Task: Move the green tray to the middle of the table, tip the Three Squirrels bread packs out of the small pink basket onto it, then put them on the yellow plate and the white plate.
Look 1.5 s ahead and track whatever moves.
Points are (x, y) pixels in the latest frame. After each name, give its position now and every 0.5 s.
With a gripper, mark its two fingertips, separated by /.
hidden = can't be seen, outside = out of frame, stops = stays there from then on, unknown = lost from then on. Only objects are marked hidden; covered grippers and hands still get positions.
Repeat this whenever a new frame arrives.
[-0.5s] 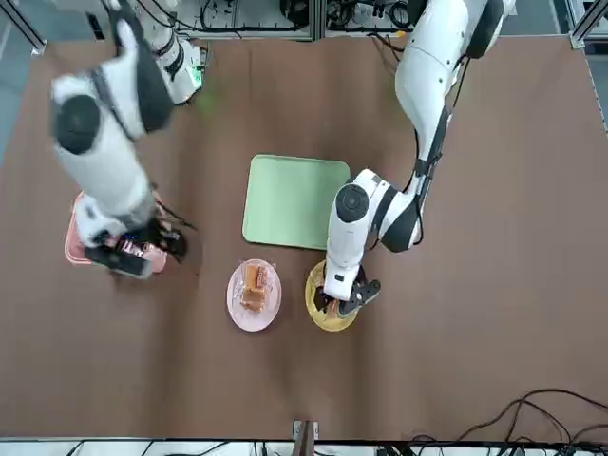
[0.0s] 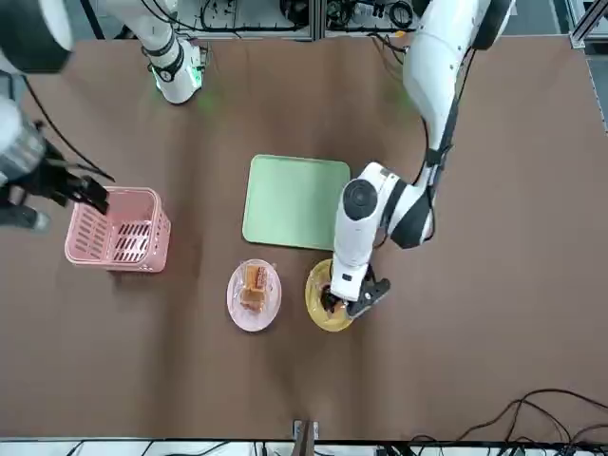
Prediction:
right gripper: (352, 302)/(328, 295) (428, 306)/(401, 297) (479, 273)/(452, 264) (530, 241)/(504, 231)

